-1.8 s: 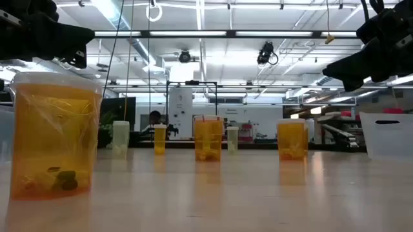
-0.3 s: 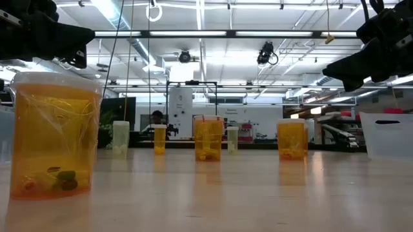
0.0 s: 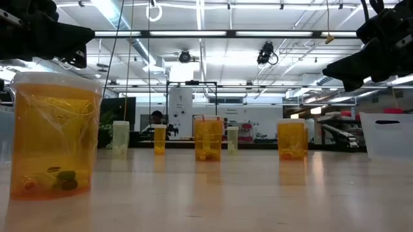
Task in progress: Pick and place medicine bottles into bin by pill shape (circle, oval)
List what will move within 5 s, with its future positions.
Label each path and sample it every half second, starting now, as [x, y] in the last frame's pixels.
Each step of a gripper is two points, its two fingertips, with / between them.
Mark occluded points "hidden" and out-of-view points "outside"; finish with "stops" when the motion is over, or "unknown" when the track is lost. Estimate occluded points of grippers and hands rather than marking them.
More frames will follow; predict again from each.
robot's left gripper: [93, 36]/[91, 35] [91, 48]/[89, 46] [95, 58]/[95, 57] [114, 91]/[114, 90] [123, 103]/[123, 101] [139, 111]/[140, 109] [146, 120]/[152, 116] [149, 123]/[157, 120] [155, 129]/[162, 126] [155, 135]/[163, 133] [158, 135]/[163, 133]

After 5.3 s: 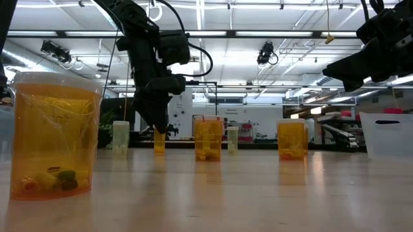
slim amber pill bottle: [160, 140] [154, 124] [147, 108] [132, 97] [106, 91] hidden hidden [8, 129] [5, 131] hidden hidden
robot's left gripper: [158, 134]/[162, 133] [154, 126]/[157, 124] [146, 104]/[149, 100] [135, 94]/[138, 89] [106, 89]/[107, 81] [69, 75]/[68, 67] [31, 100]/[28, 97] [13, 120]/[11, 121] [14, 115]/[15, 117] [27, 106]/[30, 105] [33, 105]/[36, 104]

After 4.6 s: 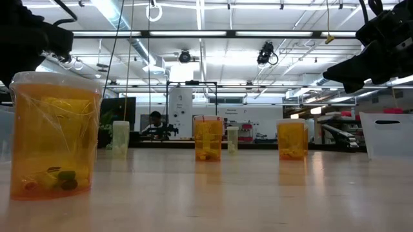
robot's left gripper: [28, 106]/[31, 105] [32, 107]/[35, 106] [16, 125]/[19, 125] [13, 125]/[17, 125] [12, 124]/[17, 125] [19, 121]/[23, 122] [38, 112]/[42, 111] [65, 109]/[69, 105] [70, 108]/[75, 100] [99, 98]/[104, 89] [120, 105]/[125, 100]

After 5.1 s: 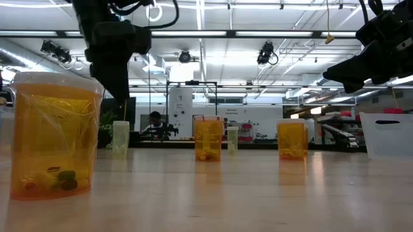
clear pill bottle: [121, 139] [121, 139] [121, 139] [121, 139] [120, 136] [119, 128] [112, 101] [82, 82] hidden hidden hidden
robot's left gripper: [122, 103]/[126, 99] [123, 112]/[127, 109] [122, 128]/[126, 128] [119, 146]/[121, 149] [121, 151]/[121, 153] [121, 140]/[121, 141] [112, 117]/[110, 116] [82, 88]/[80, 85] [44, 106]/[40, 108] [34, 126]/[31, 128] [38, 144]/[35, 146]

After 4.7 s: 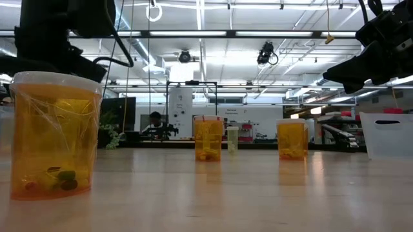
robot's left gripper: [37, 134]/[34, 137] [39, 150]/[36, 153] [38, 151]/[35, 153] [35, 149]/[31, 154] [41, 127]/[37, 130] [62, 103]/[60, 103] [93, 104]/[94, 100] [122, 102]/[124, 96] [150, 116]/[150, 114] [164, 132]/[166, 132] [173, 127]/[172, 128]

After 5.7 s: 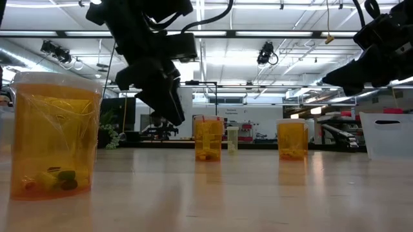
wide amber pill bottle: [298, 139] [298, 139] [298, 139] [298, 139] [298, 139] [298, 139] [299, 139] [299, 139] [304, 138] [311, 137] [316, 136]
robot's left gripper: [182, 121]/[179, 124] [198, 105]/[192, 112] [204, 84]/[196, 84] [199, 89]/[192, 89] [204, 87]/[198, 86] stops
robot's right gripper: [325, 79]/[321, 82] [322, 73]/[319, 78] [312, 94]/[312, 96] [296, 105]/[299, 106] [285, 109]/[291, 110] [280, 106]/[289, 107] [284, 119]/[292, 118] [288, 129]/[295, 129] [294, 132]/[302, 132] [303, 132]/[308, 132] [312, 118]/[317, 120]

